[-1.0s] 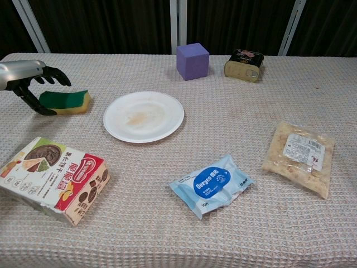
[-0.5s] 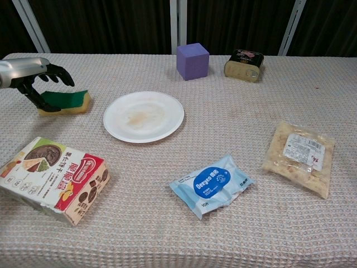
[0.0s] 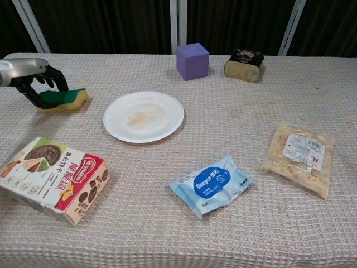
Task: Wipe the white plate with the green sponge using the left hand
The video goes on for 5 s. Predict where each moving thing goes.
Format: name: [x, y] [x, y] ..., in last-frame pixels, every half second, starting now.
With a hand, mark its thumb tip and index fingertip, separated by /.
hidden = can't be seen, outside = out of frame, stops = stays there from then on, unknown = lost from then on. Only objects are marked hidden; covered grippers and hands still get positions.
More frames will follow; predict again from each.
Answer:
green and yellow sponge: [62, 100] [62, 91] [108, 93] [121, 109] [127, 110] [126, 107] [120, 102] [118, 94] [115, 89] [83, 94] [51, 114]
white plate: [143, 117] [143, 117] [143, 117] [144, 117] [145, 118] [144, 117] [141, 116] [135, 114] [131, 113] stops
five-fingered robot hand: [56, 106]/[66, 93] [63, 97]/[66, 86] [106, 98]/[112, 88] [119, 115]/[126, 106] [124, 116]/[131, 107] [123, 112]/[130, 103] [117, 108]/[125, 99] [116, 100]/[123, 90] [114, 96]/[119, 86] [84, 101]/[89, 89] [38, 108]/[50, 84]

